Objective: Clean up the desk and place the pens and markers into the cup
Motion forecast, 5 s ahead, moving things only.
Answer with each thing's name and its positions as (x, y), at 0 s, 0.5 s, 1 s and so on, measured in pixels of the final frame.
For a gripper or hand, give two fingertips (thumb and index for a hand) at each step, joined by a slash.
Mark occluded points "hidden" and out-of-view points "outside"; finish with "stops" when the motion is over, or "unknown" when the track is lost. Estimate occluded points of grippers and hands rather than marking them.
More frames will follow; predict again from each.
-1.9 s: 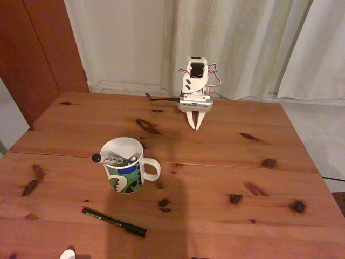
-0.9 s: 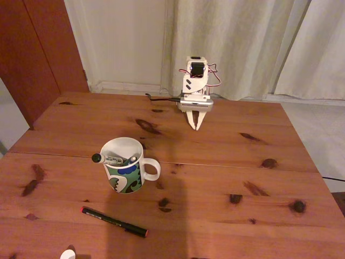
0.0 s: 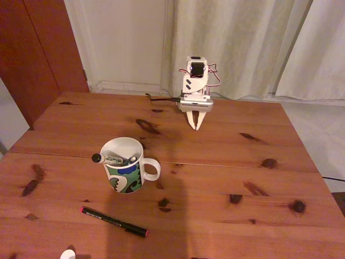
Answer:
black pen with red ends: (115, 222) (115, 222) (115, 222) (115, 222) (115, 222) (115, 222) (115, 222) (161, 226) (206, 177) (214, 165) (211, 158)
human hand: outside outside outside outside outside outside (132, 233)/(138, 209) (180, 215)/(178, 199) (205, 171)/(203, 153) (184, 163)/(187, 146) (198, 165)/(199, 152)

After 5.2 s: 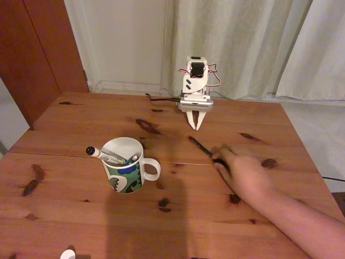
black pen with red ends: (209, 153) (196, 148) stops
human hand: (215, 165)/(213, 154) (253, 188)/(239, 176) outside outside outside outside outside outside outside outside outside
gripper: (195, 129)/(195, 129) (195, 129)/(195, 129) (195, 129)/(195, 129) (195, 129)/(195, 129) (195, 129)/(195, 129) (197, 122)/(197, 122) (196, 123)/(196, 123) (195, 133)/(195, 133) (194, 137)/(194, 137) (190, 137)/(190, 137) (186, 138)/(186, 138)

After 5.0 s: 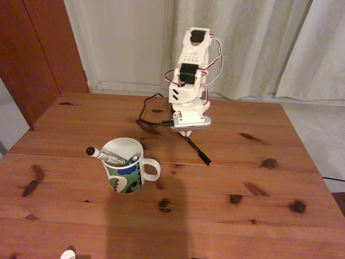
black pen with red ends: (196, 148) (196, 148) (196, 148) (196, 149) (194, 150) (188, 138) (167, 116) (131, 107) (99, 118) (109, 135) (115, 158)
gripper: (186, 138)/(186, 138) (190, 139)/(182, 139) (193, 146)/(185, 146) (193, 147)/(186, 147) (193, 146)/(191, 146) (195, 142)/(193, 142) (180, 127)/(178, 127) (132, 113)/(130, 113) (105, 129)/(104, 129) (115, 144)/(113, 144) (115, 145)/(106, 142)

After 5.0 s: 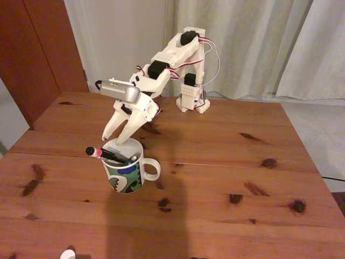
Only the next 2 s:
gripper: (115, 145)/(106, 142) (159, 132)/(158, 132) (194, 130)/(194, 130) stops

